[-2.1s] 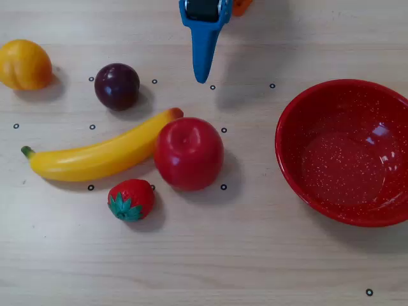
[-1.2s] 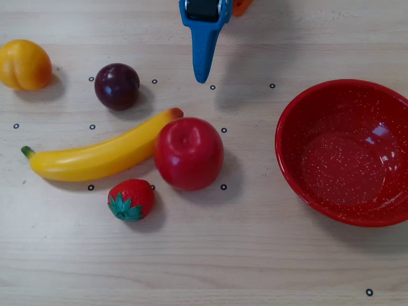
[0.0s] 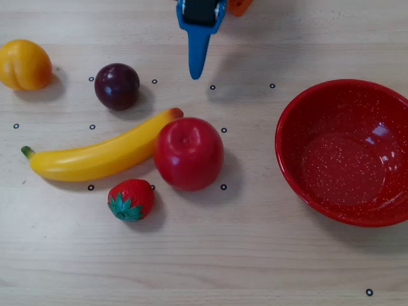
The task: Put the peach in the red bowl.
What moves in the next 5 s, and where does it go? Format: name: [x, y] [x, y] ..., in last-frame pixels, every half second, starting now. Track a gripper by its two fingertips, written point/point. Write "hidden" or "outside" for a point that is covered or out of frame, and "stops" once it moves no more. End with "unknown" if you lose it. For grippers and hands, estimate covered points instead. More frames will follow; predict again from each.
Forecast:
blue robot gripper: [195, 78]/[196, 71] [155, 64]/[158, 59] [111, 52]/[116, 48] [50, 49]/[59, 41] [4, 62]/[24, 39] [4, 72]/[26, 40] [3, 81]/[27, 41] [3, 90]/[28, 42] [8, 100]/[30, 44] [13, 109]/[32, 46] [15, 108]/[32, 46]

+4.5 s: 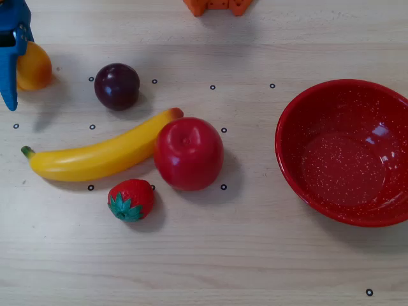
yellow-orange peach: [24, 65] [24, 65] [24, 65] [27, 64] [31, 63] [34, 61] [81, 48] [138, 31] [194, 15] [336, 34] [361, 107]
blue robot gripper: [13, 109]/[32, 46] [15, 108]/[32, 46] [18, 107]/[32, 47] [22, 103]/[34, 46] [27, 99]/[36, 44] [31, 95]/[39, 42] [82, 81]/[85, 32] [144, 65]/[141, 19] [207, 48]/[198, 6] [372, 66]/[309, 25] [391, 143]/[333, 96]

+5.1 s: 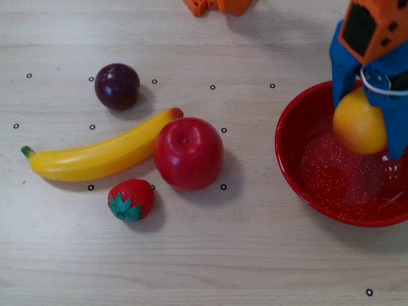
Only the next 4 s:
yellow-orange peach: [366, 121] [358, 134] [350, 148] [347, 151] stops
blue robot gripper: [395, 159]/[337, 110] [398, 172]/[330, 117] [400, 185]/[323, 124] [360, 131]/[310, 86] [269, 45]/[254, 19] [216, 30]/[216, 19] [207, 65]/[208, 58] [208, 82]/[208, 74] [211, 84]/[211, 75]

